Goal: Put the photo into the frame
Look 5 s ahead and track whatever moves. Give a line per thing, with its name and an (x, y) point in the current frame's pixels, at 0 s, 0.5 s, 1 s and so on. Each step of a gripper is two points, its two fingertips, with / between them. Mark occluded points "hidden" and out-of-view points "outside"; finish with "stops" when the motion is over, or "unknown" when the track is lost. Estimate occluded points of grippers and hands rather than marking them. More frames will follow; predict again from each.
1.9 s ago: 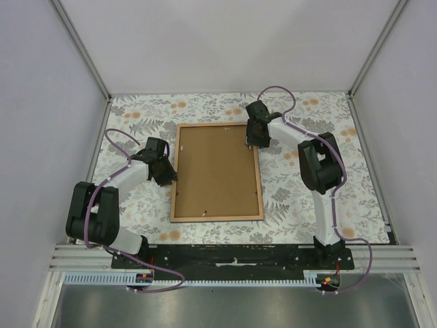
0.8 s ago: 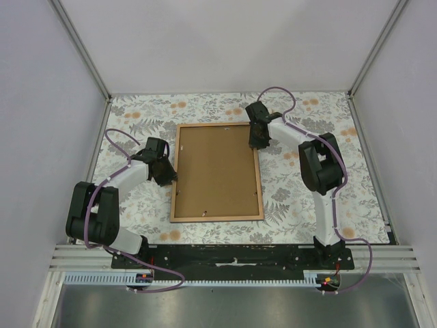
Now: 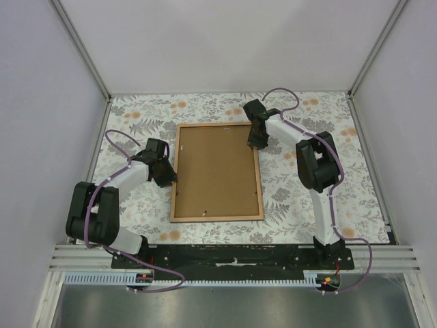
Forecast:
robot's left gripper: (172, 184)/(177, 181) (173, 184)/(177, 181) (173, 184)/(179, 180) (171, 185)/(182, 180) (173, 192)/(184, 190) (174, 193)/(181, 191) (174, 190)/(178, 188) (173, 189)/(178, 187) (174, 188)/(179, 185) (172, 189)/(176, 186) (173, 180)/(179, 177)

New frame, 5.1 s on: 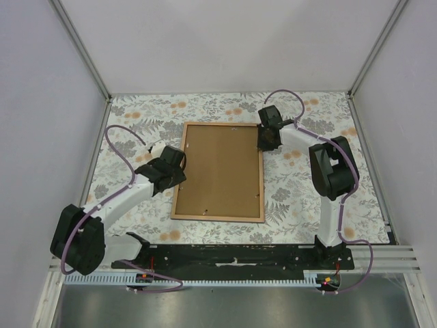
robot's left gripper: (172, 180)/(181, 176) (175, 158)/(187, 154) (178, 158)/(189, 154) (180, 154)/(187, 152) (180, 153)/(184, 151) (181, 151)/(184, 150) (175, 149)/(184, 146) (166, 175)/(176, 166) (172, 208)/(180, 198) (180, 226)/(188, 216) (185, 225)/(189, 220)
robot's right gripper: (261, 150)/(263, 150) (261, 155)/(263, 155) (261, 157)/(263, 157) (261, 157)/(263, 157) (261, 157)/(263, 157) (261, 156)/(264, 157) (262, 157)/(264, 158) (259, 159)/(271, 161) (255, 149)/(272, 151) (254, 141)/(272, 145) (255, 142)/(274, 145)

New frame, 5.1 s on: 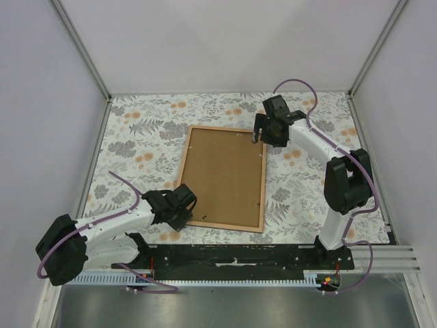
wooden picture frame: (223, 178) (225, 167) (236, 163) (234, 175) (234, 171) (233, 169) (233, 169) (233, 171) (230, 172) stops
robot's left gripper: (185, 225)/(190, 220) (175, 200)/(178, 197) (177, 176)/(180, 174) (174, 169)/(177, 169) (174, 159)/(176, 158) (174, 156)/(176, 156) (173, 157)/(176, 157) (173, 160)/(177, 159) (169, 166)/(175, 163) (164, 174)/(170, 171) (164, 180)/(169, 177)
robot's right gripper: (255, 142)/(274, 145) (260, 141)/(278, 144) (264, 148)/(283, 150) (268, 155)/(287, 157) (275, 169)/(295, 171) (276, 167)/(294, 169) (278, 167)/(292, 169) (278, 168)/(291, 170) (275, 170)/(288, 173) (276, 172)/(289, 174) (281, 170)/(286, 172)

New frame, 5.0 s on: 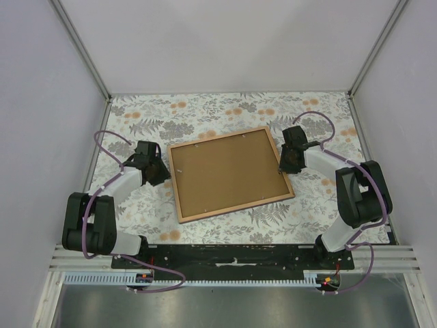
robot's left gripper: (164, 180)/(169, 177) (163, 180)/(169, 176) (166, 170)/(173, 166) (170, 169)/(178, 165) (171, 168)/(179, 165) (169, 171)/(182, 167) (172, 170)/(180, 168) (172, 172)/(178, 170) (173, 176)/(180, 175) (174, 176)/(176, 175) (175, 174)/(176, 173)

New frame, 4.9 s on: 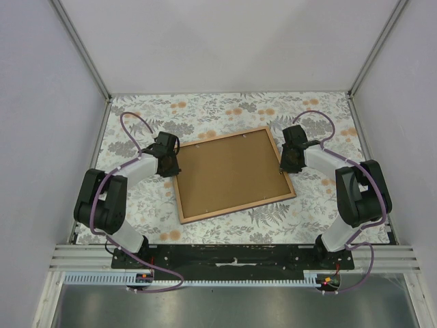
wooden picture frame: (229, 174) (229, 173) (229, 173) (229, 173) (229, 170) (228, 167) (227, 166) stops
robot's left gripper: (174, 175)/(176, 174) (175, 173)/(177, 173) (175, 173)/(177, 173) (175, 173)/(177, 172) (164, 166)/(184, 161) (194, 160)/(215, 166) (228, 184)/(242, 200) (241, 195)/(246, 206) (241, 196)/(245, 204) (244, 198)/(244, 198) (246, 193)/(246, 193)
robot's right gripper: (282, 170)/(286, 171) (280, 170)/(288, 172) (284, 170)/(287, 171) (284, 170)/(287, 171) (283, 169)/(286, 170) (274, 161)/(289, 164) (285, 140)/(307, 148) (290, 150)/(311, 160) (290, 153)/(311, 163) (284, 158)/(305, 166) (275, 167)/(294, 174)

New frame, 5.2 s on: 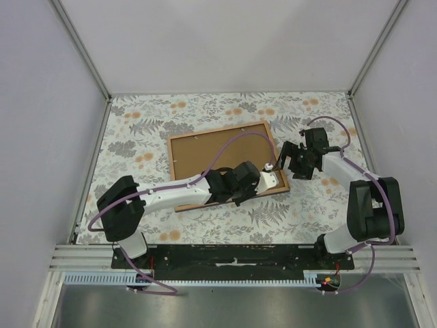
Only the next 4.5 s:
wooden picture frame: (225, 164) (225, 164) (225, 164) (225, 164) (224, 164) (218, 165) (217, 165) (215, 162) (218, 156) (220, 154)
robot's left gripper: (245, 193)/(246, 195) (241, 192)/(244, 201) (243, 194)/(246, 201) (243, 195)/(245, 199) (243, 197)/(243, 197) (240, 194)/(240, 194) (240, 194)/(240, 194) (237, 174)/(244, 190) (226, 175)/(237, 194) (223, 169)/(231, 188)
robot's right gripper: (274, 169)/(292, 176) (275, 167)/(293, 175) (275, 168)/(293, 175) (275, 168)/(293, 175) (274, 170)/(292, 177) (269, 168)/(285, 176) (267, 169)/(275, 175) (270, 169)/(272, 172) (272, 168)/(275, 172) (275, 163)/(278, 168)

